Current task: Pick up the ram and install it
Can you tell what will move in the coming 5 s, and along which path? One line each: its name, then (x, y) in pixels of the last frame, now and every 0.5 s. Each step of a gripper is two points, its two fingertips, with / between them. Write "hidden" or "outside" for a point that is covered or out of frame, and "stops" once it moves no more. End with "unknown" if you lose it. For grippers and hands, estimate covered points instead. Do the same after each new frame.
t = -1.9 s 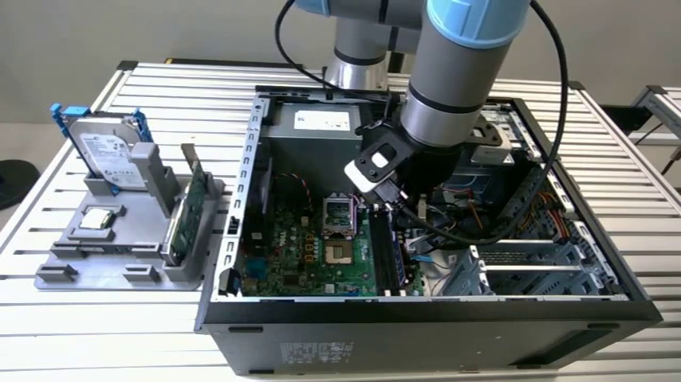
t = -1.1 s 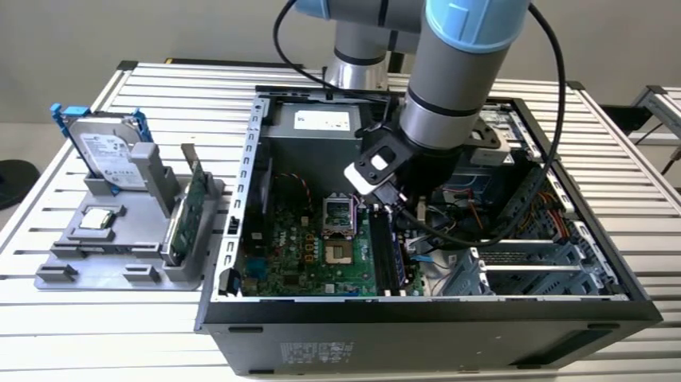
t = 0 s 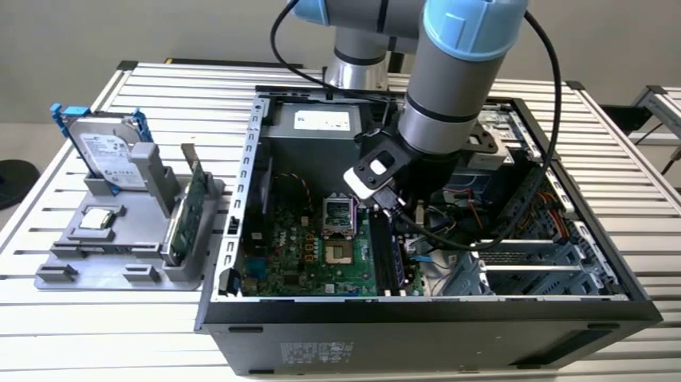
gripper: (398, 232)/(398, 232) (397, 234)/(397, 234) (397, 234)/(397, 234) (397, 234)/(397, 234) (397, 234)/(397, 234) (397, 234)/(397, 234) (397, 233)/(397, 233) (400, 225)/(400, 225) (403, 216)/(403, 216) (406, 206)/(406, 206) (410, 197)/(410, 197)

